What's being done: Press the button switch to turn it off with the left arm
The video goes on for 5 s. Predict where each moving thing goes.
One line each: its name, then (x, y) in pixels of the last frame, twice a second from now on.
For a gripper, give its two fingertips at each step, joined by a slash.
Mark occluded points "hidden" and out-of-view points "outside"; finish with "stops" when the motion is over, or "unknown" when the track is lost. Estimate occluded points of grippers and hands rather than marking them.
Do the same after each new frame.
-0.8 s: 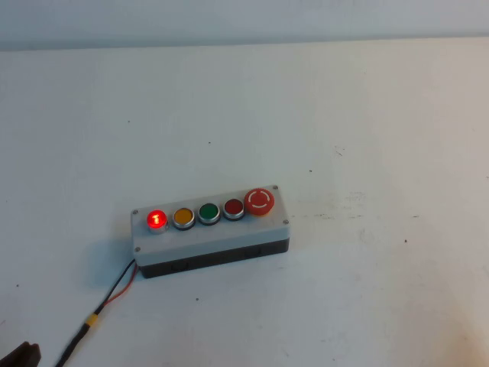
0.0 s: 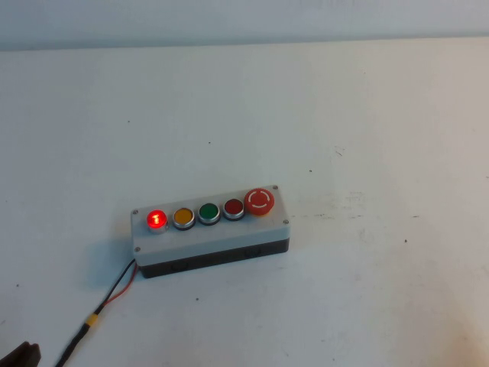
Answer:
robot's left gripper: (30, 356)/(30, 356) (32, 350)/(32, 350) (20, 312)/(20, 312) (43, 287)/(43, 287) (128, 227)/(128, 227) (153, 214)/(153, 214) (155, 214)/(155, 214) (154, 210)/(154, 210) (156, 212)/(156, 212) (133, 178)/(133, 178) (72, 237)/(72, 237)

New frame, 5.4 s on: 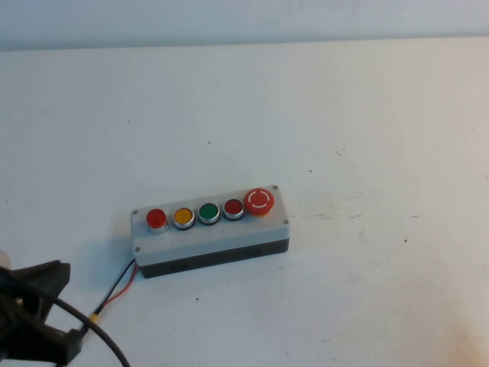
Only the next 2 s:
robot's left gripper: (62, 274)/(62, 274) outside outside (3, 353)/(3, 353) (3, 353)/(3, 353)

